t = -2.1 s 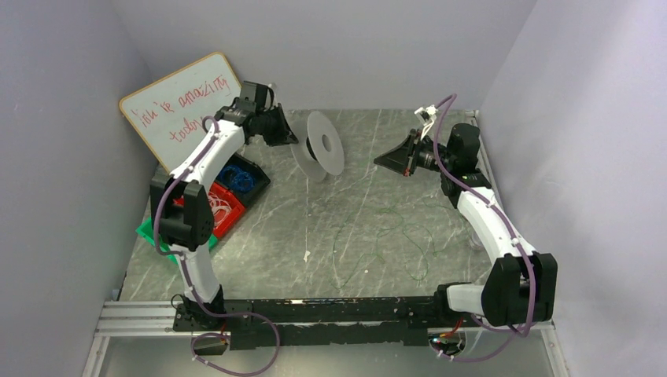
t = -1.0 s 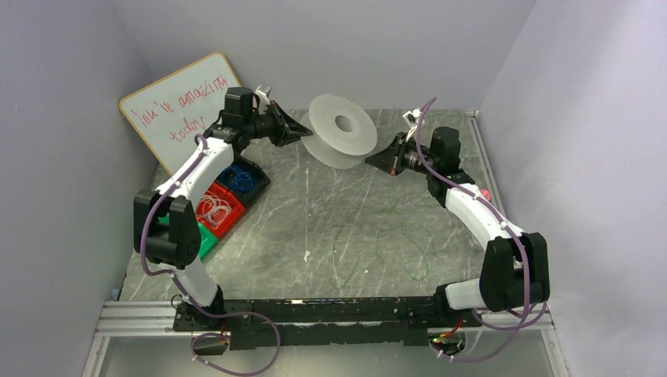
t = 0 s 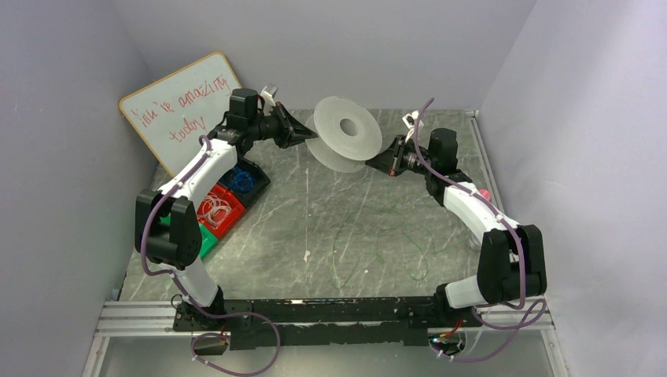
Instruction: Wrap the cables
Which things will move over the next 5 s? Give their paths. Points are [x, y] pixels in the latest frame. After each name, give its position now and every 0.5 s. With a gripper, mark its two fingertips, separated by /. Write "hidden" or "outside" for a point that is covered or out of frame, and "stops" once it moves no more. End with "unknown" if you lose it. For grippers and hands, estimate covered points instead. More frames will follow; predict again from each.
robot's left gripper: [316, 135]/[316, 135] [314, 137]/[314, 137] [314, 138]/[314, 138] [315, 139]/[315, 139] [317, 140]/[317, 139] [317, 142]/[317, 142] [320, 141]/[320, 141] [324, 145]/[324, 144] stops

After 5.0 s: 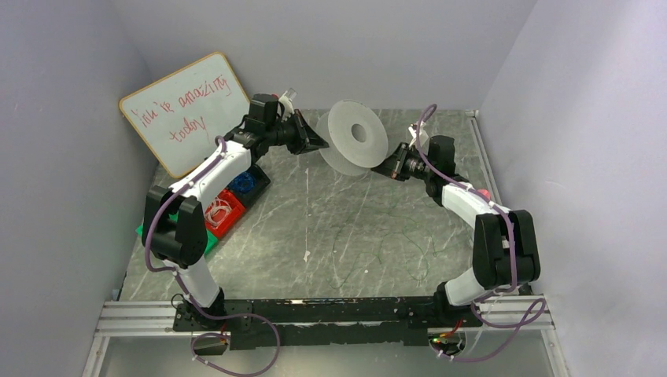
translucent white spool: [351, 139] [352, 139] [353, 140] [352, 140] [351, 136] [348, 137] [333, 146] [313, 144] [311, 129] [309, 116] [309, 111]
robot's left gripper: [328, 145]/[328, 145] [328, 146]/[328, 146] [329, 145]/[329, 145] [328, 146]/[328, 146] [326, 144]/[326, 144] [325, 145]/[325, 145] [308, 153]/[308, 153] [294, 149]/[294, 149] [298, 132]/[298, 132] [296, 115]/[296, 115] [285, 109]/[304, 107]

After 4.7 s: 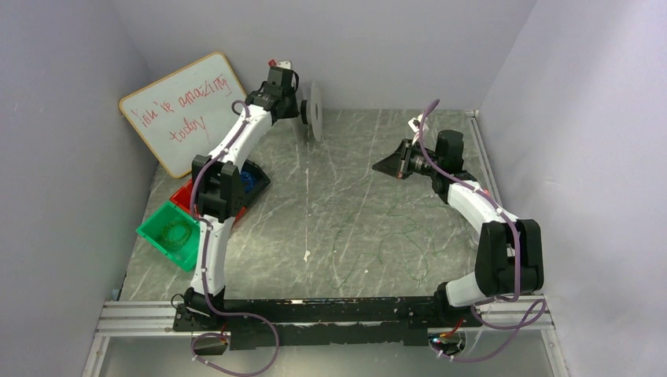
robot's left gripper: [289, 112]/[295, 112] [286, 106]/[308, 104] [313, 99]/[332, 115] [360, 164]/[364, 188] [359, 169]/[358, 195] [359, 168]/[357, 193] [359, 172]/[358, 190] [361, 181]/[361, 181] [366, 176]/[366, 176] stops
robot's right gripper: [374, 166]/[374, 166] [375, 165]/[375, 165] [375, 166]/[375, 166] [371, 171]/[371, 171] [367, 176]/[367, 176] [365, 180]/[365, 180] [364, 182]/[364, 182] [363, 184]/[363, 184] [365, 178]/[365, 178] [375, 169]/[377, 166] [374, 167]/[376, 163]

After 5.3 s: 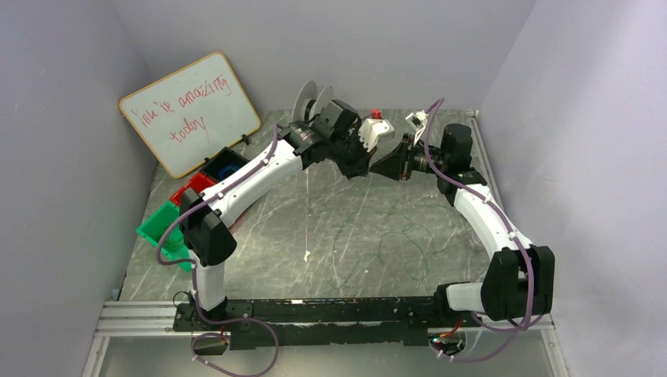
translucent white spool: [313, 111] [313, 111] [313, 111] [313, 111] [313, 111] [313, 112] [313, 117] [313, 122] [334, 122] [351, 123] [357, 130]
robot's left gripper: [367, 174]/[367, 174] [368, 175]/[368, 175] [368, 173]/[373, 181] [303, 115]/[324, 129] [269, 103]/[293, 107] [277, 93]/[301, 98] [292, 102]/[299, 103] [295, 116]/[295, 116] [319, 121]/[319, 121] [333, 127]/[333, 127] [337, 129]/[337, 129]
robot's right gripper: [371, 168]/[372, 166] [372, 166]/[372, 166] [377, 163]/[377, 163] [389, 154]/[389, 154] [390, 154]/[390, 154] [390, 155]/[390, 155] [390, 155]/[390, 155] [388, 156]/[388, 156] [376, 164]/[376, 164] [379, 161]/[379, 161] [381, 159]/[381, 159]

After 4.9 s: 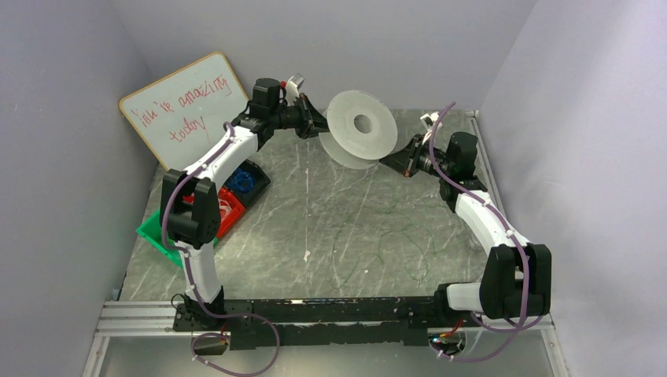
robot's right gripper: [381, 159]/[381, 159] [384, 159]/[384, 159] [383, 161]/[383, 161] [383, 162]/[383, 162] [381, 162]/[381, 162] [382, 165]/[382, 165] [380, 170]/[380, 170] [379, 169]/[379, 169] [377, 170]/[377, 170] stops

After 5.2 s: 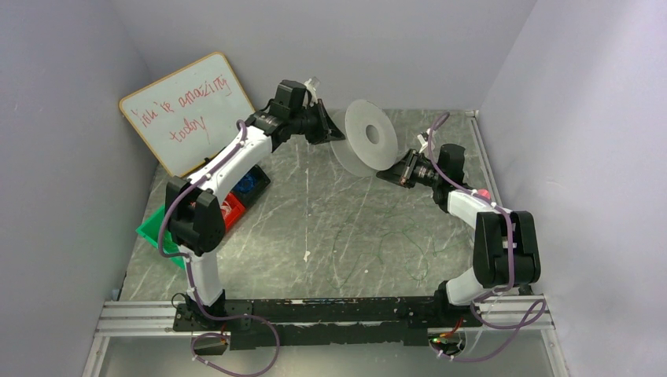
translucent white spool: [364, 137] [364, 137] [357, 145] [348, 154] [341, 163] stops
robot's left gripper: [344, 138]/[344, 138] [344, 138]/[345, 138] [330, 149]/[330, 149] [322, 155]/[322, 155] [326, 144]/[333, 143] [325, 127]/[349, 127] [358, 146]/[370, 162] [374, 175]/[377, 185] [374, 170]/[374, 170] [377, 179]/[377, 179] [377, 182]/[378, 184]
robot's right gripper: [377, 174]/[377, 174] [377, 172]/[377, 172] [377, 167]/[377, 167] [378, 165]/[378, 165] [378, 165]/[378, 165] [379, 163]/[379, 163] [382, 161]/[382, 161] [382, 163]/[382, 163] [382, 164]/[382, 164] [380, 166]/[380, 166] [387, 159]/[387, 159]

